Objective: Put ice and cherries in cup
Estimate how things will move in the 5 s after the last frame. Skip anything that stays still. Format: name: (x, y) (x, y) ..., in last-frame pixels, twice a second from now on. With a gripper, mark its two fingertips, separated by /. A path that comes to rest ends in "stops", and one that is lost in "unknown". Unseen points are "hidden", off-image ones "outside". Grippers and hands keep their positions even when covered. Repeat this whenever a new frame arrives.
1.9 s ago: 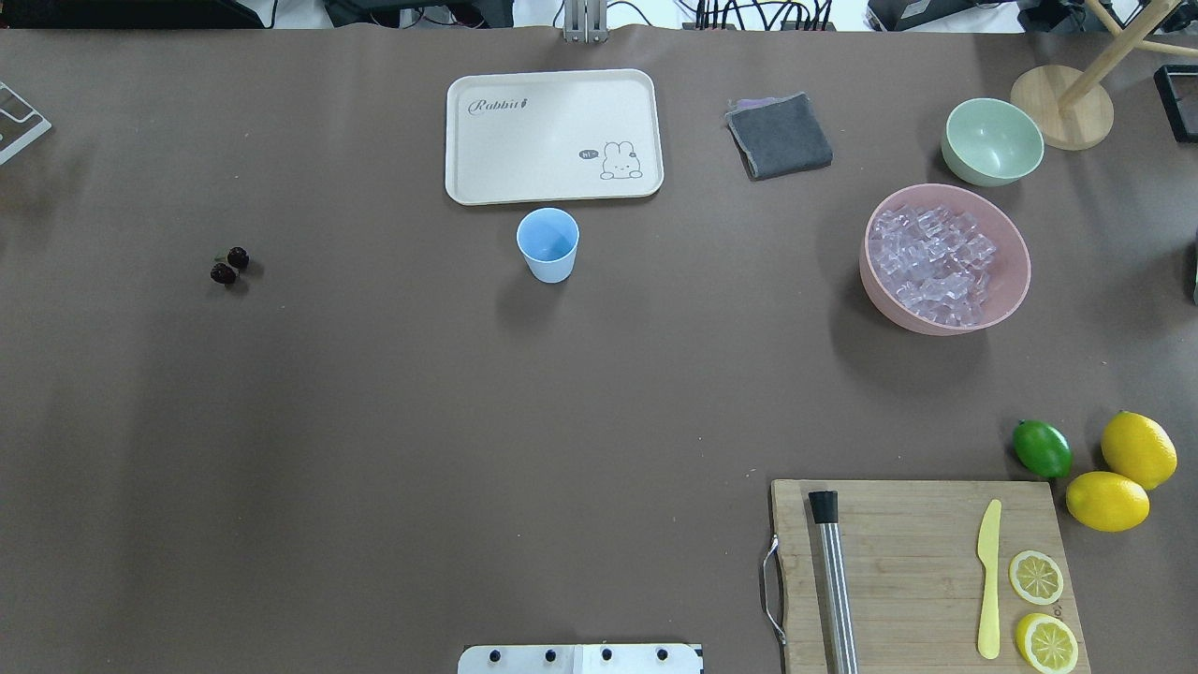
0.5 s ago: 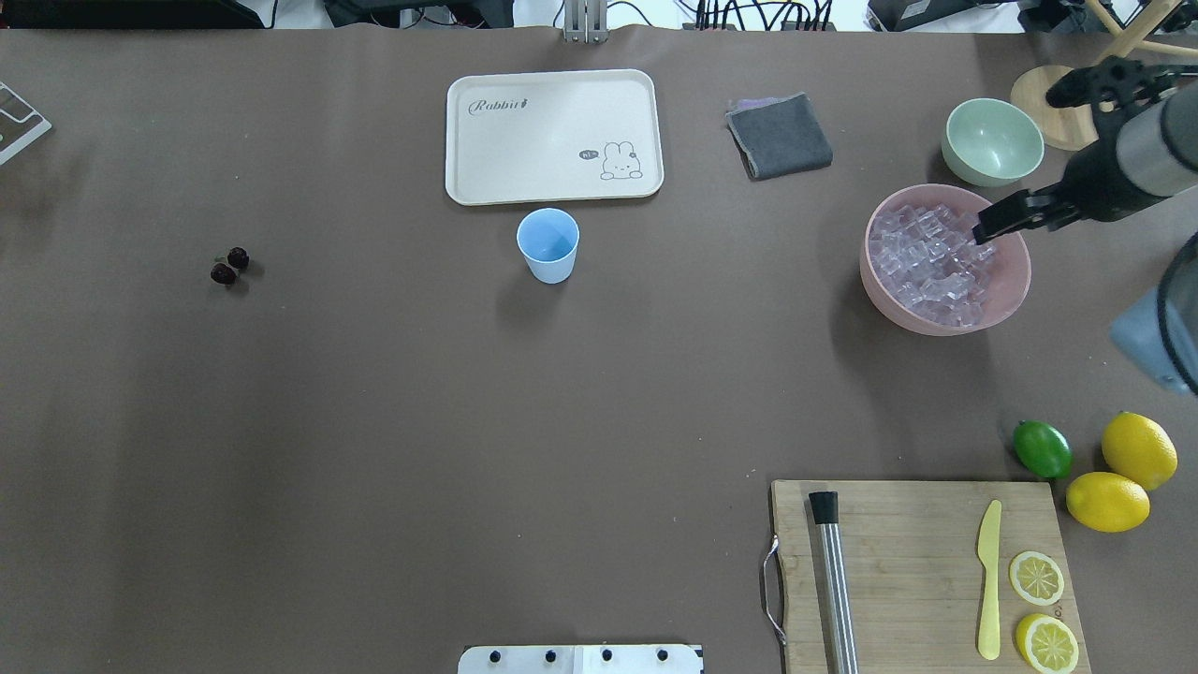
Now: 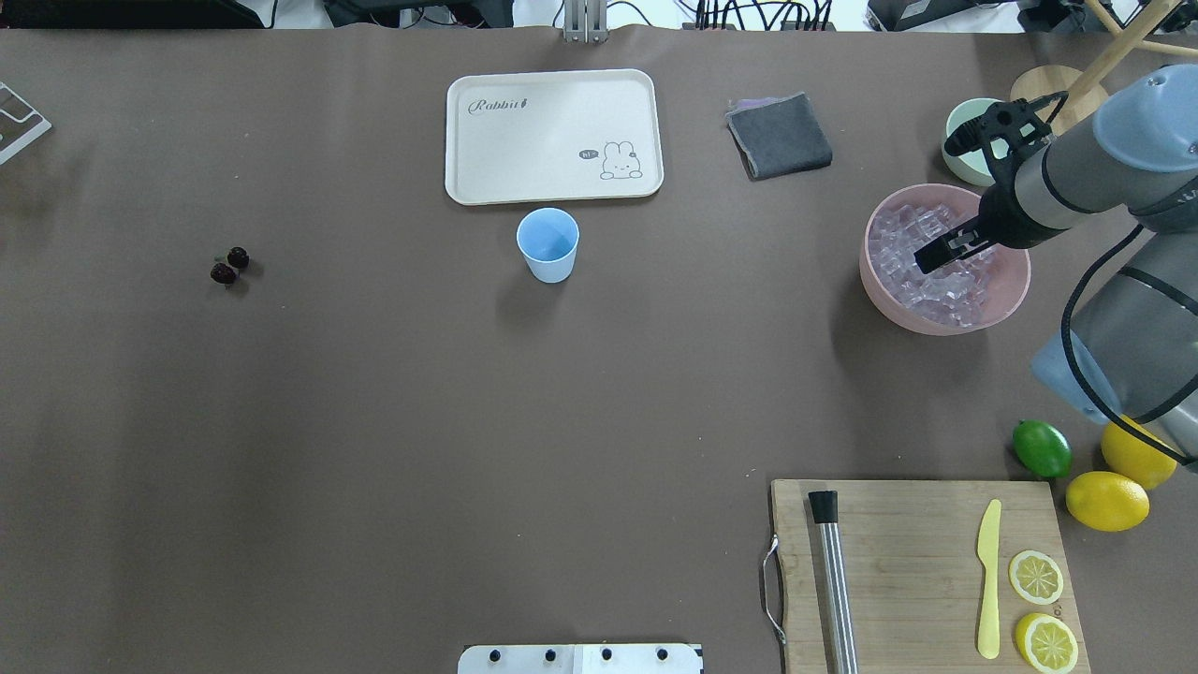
clear ice cube: (958, 285) (958, 285) (958, 285) (958, 283) (955, 277) (952, 272) (874, 252) (739, 229) (598, 231) (545, 242) (548, 251)
robot's right gripper: (922, 265)/(981, 238) (949, 260)/(999, 214) (978, 260)/(1019, 211) (972, 262)/(1006, 221) (971, 268)/(997, 235) (966, 256)/(979, 240) (922, 220)/(938, 206) (698, 231)/(717, 223) (555, 222)/(574, 218) (539, 226)/(569, 220) (646, 232)/(712, 210)

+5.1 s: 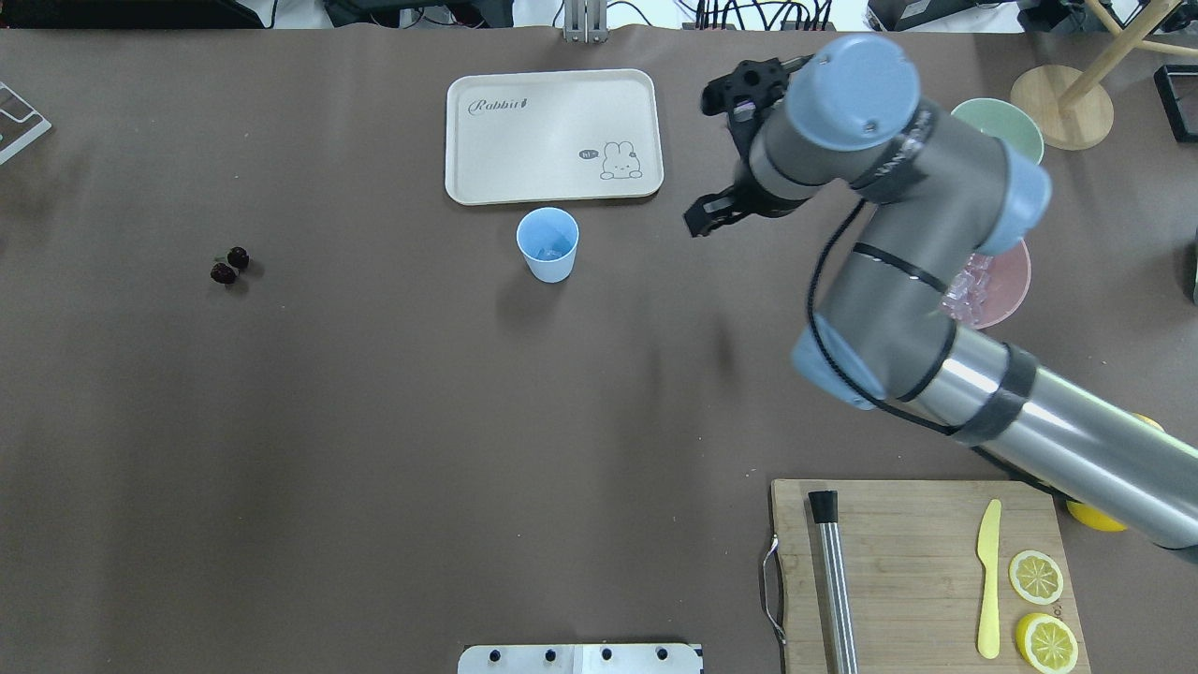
clear ice cube: hidden (930, 301) (930, 301) (930, 301) (930, 301) (927, 287) (764, 256) (572, 222) (556, 235) (554, 245) (554, 245)
robot's right gripper: (703, 230)/(768, 204) (889, 277)/(947, 244) (930, 302)/(987, 271) (927, 302)/(977, 275) (931, 297)/(960, 281) (900, 253)/(930, 239) (716, 227)/(753, 221) (543, 217)/(581, 218) (525, 227)/(563, 229) (524, 213)/(596, 216) (717, 192)/(788, 189)

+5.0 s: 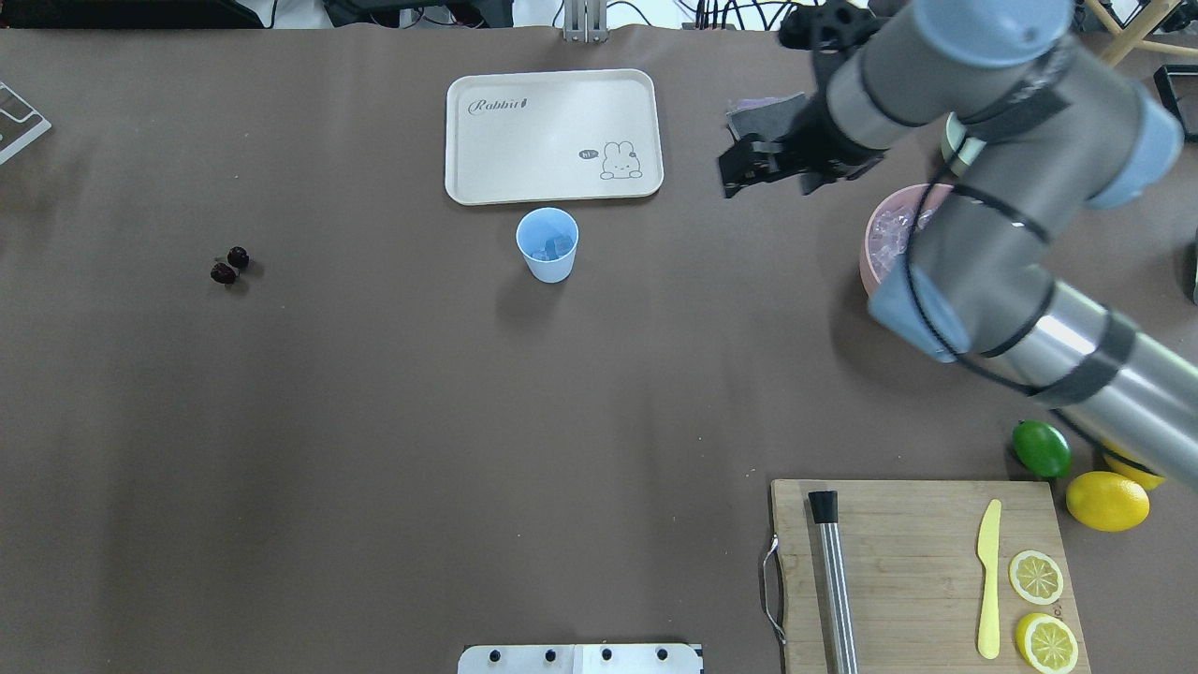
pair of dark cherries: (230, 266) (230, 266) (230, 266) (230, 266) (231, 266) (232, 266) (229, 267) (225, 266) (248, 249) (310, 214) (371, 179)
robot's left gripper: outside outside (10, 269)/(70, 265) (181, 238)/(239, 242) (229, 244)/(266, 248) (229, 246)/(261, 250) (220, 244)/(254, 251) (229, 247)/(244, 251) (238, 232)/(253, 235) (280, 189)/(297, 190) (362, 142)/(380, 140)
robot's right gripper: (725, 192)/(796, 188) (1028, 185)/(1090, 167) outside outside outside outside outside outside outside outside outside

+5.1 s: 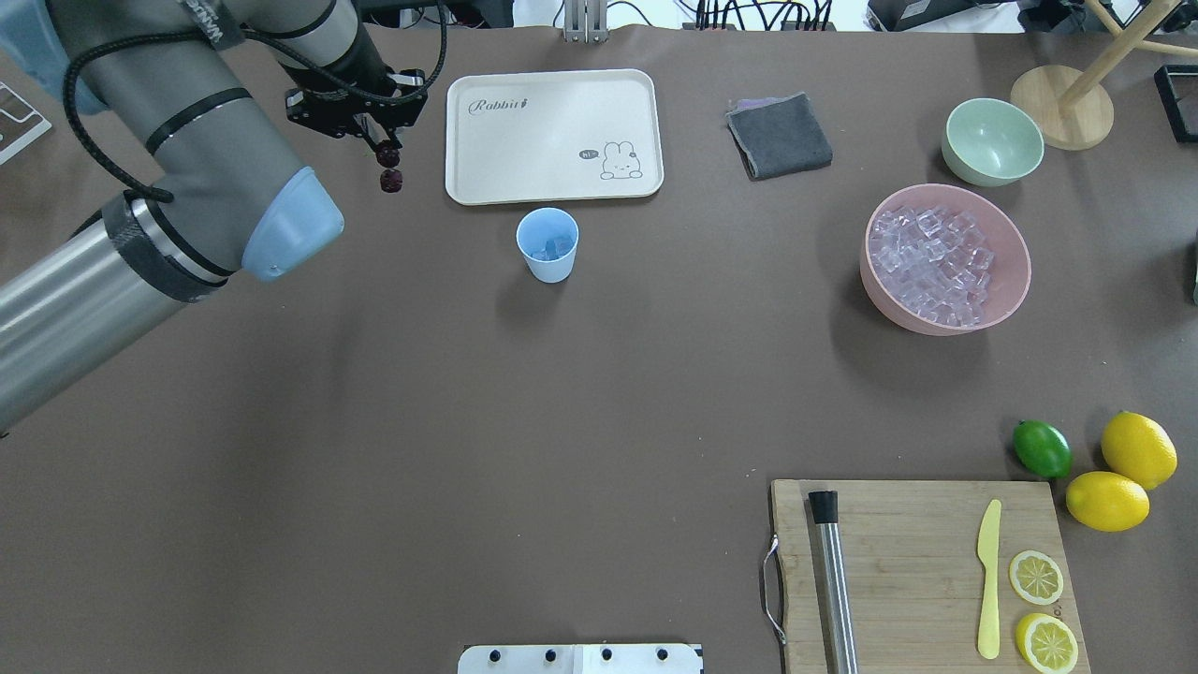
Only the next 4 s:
pair of dark cherries: (389, 168) (470, 182) (524, 194) (545, 203) (545, 247) stops
robot's left gripper: (386, 143)/(404, 140) (456, 161)/(473, 155) (512, 171)/(528, 164) (529, 177)/(547, 169) (500, 184)/(568, 154) (348, 179)/(422, 156) (61, 175)/(144, 163) outside outside

